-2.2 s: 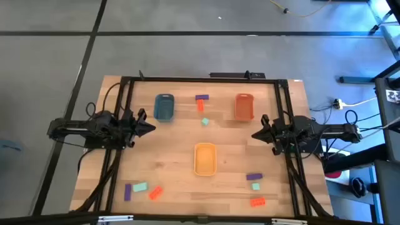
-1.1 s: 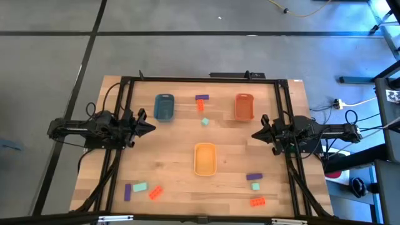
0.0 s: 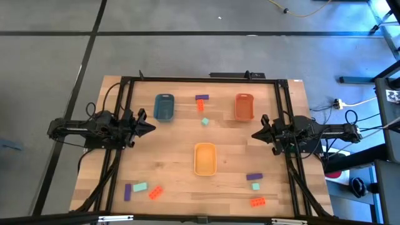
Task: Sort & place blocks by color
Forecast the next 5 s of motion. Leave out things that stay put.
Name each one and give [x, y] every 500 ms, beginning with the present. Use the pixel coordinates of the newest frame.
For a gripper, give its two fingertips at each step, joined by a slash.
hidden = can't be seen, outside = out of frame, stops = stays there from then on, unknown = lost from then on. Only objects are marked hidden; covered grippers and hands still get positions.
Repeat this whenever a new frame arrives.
robot's left gripper: [156, 128]/[155, 129] [156, 128]/[155, 129] [156, 128]/[155, 129] [156, 128]/[155, 129] [156, 128]/[155, 129] [156, 128]/[155, 129] [156, 128]/[155, 129] [156, 128]/[155, 129] [156, 128]/[155, 128] [153, 119]/[153, 120] [158, 134]/[157, 138]

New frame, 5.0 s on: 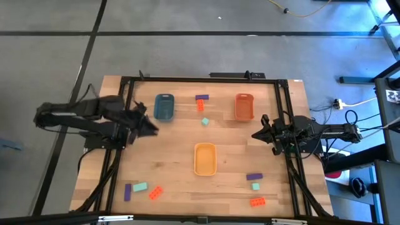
teal rectangular block: [140, 187] [140, 187] hidden hidden hidden hidden hidden [180, 111] [186, 110] stops
robot's left gripper: [158, 134]/[157, 138] [140, 169]/[139, 178] [143, 185]/[144, 194] [142, 183]/[143, 193] [142, 183]/[143, 192] [141, 182]/[141, 190] [155, 181]/[156, 186] [183, 108]/[184, 113] [191, 107]/[190, 112] stops
robot's right gripper: [252, 137]/[252, 136] [252, 137]/[252, 136] [252, 137]/[252, 136] [252, 137]/[252, 136] [252, 137]/[252, 136] [252, 137]/[252, 136] [252, 137]/[252, 136] [252, 137]/[252, 136] [252, 137]/[252, 136] [281, 117]/[281, 117] [284, 102]/[284, 101]

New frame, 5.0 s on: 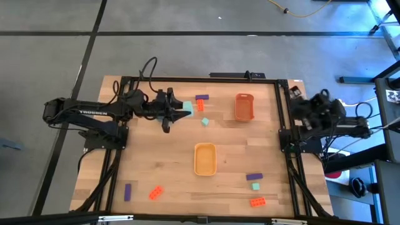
teal rectangular block: [188, 109] [188, 111] [189, 111] [205, 116] [218, 119] [215, 117] hidden [164, 106] [165, 105] stops
robot's left gripper: [191, 107]/[191, 112] [191, 109]/[191, 114] [192, 110]/[191, 115] [211, 117]/[211, 123] [223, 118]/[223, 123] [201, 100]/[202, 105] [165, 96]/[168, 99] [165, 105]/[168, 107] [165, 103]/[169, 107] [164, 95]/[169, 100] [184, 93]/[185, 100]
robot's right gripper: [284, 102]/[284, 101] [238, 109]/[238, 106] [230, 123]/[230, 112] [219, 128]/[219, 117] [217, 129]/[217, 119] [220, 130]/[220, 119] stops

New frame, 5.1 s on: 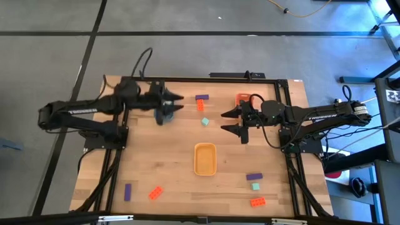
teal cube: [205, 121] [205, 121] [205, 121] hidden hidden hidden hidden hidden [195, 109] [191, 109] [191, 105]
robot's left gripper: [184, 99]/[183, 107] [183, 102]/[183, 109] [198, 109]/[200, 116] [204, 115]/[208, 120] [203, 114]/[209, 120] [204, 117]/[211, 124] [204, 120]/[212, 127] [205, 122]/[208, 125] [198, 108]/[200, 112] [192, 108]/[191, 112] [194, 103]/[194, 106]
robot's right gripper: [221, 127]/[221, 116] [221, 127]/[221, 116] [223, 122]/[222, 110] [226, 117]/[226, 106] [226, 117]/[226, 106] [226, 118]/[226, 106] [226, 117]/[226, 106] [226, 117]/[226, 106] [226, 118]/[225, 107] [214, 127]/[215, 113] [202, 121]/[205, 106]

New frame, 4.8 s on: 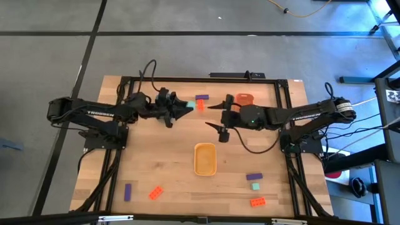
teal cube: [191, 106] [192, 104] [194, 104] [197, 104] [197, 107] [188, 95] hidden hidden [167, 110] stops
robot's left gripper: [194, 104]/[193, 107] [195, 103]/[195, 105] [196, 105]/[196, 106] [202, 106]/[202, 107] [202, 112]/[202, 113] [181, 97]/[184, 100] [166, 110]/[170, 113] [166, 111]/[169, 114] [165, 107]/[172, 112] [179, 90]/[185, 97] [177, 101]/[178, 110]
robot's right gripper: [205, 123]/[207, 108] [201, 120]/[204, 105] [198, 124]/[200, 109] [197, 114]/[202, 100] [197, 115]/[201, 101] [222, 113]/[227, 99] [241, 114]/[247, 103] [239, 113]/[245, 102] [239, 113]/[245, 102] [239, 114]/[244, 102] [237, 120]/[239, 107]

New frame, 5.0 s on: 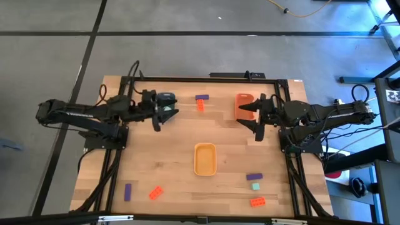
teal cube: [256, 186] [256, 186] [256, 186] hidden hidden hidden hidden [208, 139] [203, 124] [196, 116] [193, 116]
robot's left gripper: [177, 101]/[178, 110] [166, 98]/[165, 108] [163, 96]/[162, 107] [163, 97]/[162, 107] [163, 97]/[162, 107] [163, 97]/[162, 107] [164, 99]/[161, 109] [177, 111]/[177, 123] [179, 112]/[180, 124] [182, 110]/[183, 122] [189, 109]/[190, 122]
robot's right gripper: [237, 120]/[239, 107] [239, 143]/[242, 138] [254, 179]/[267, 179] [250, 187]/[263, 185] [251, 189]/[262, 187] [250, 186]/[256, 185] [231, 166]/[235, 164] [206, 142]/[207, 139] [202, 126]/[202, 123] [194, 117]/[193, 115] [191, 118]/[191, 115]

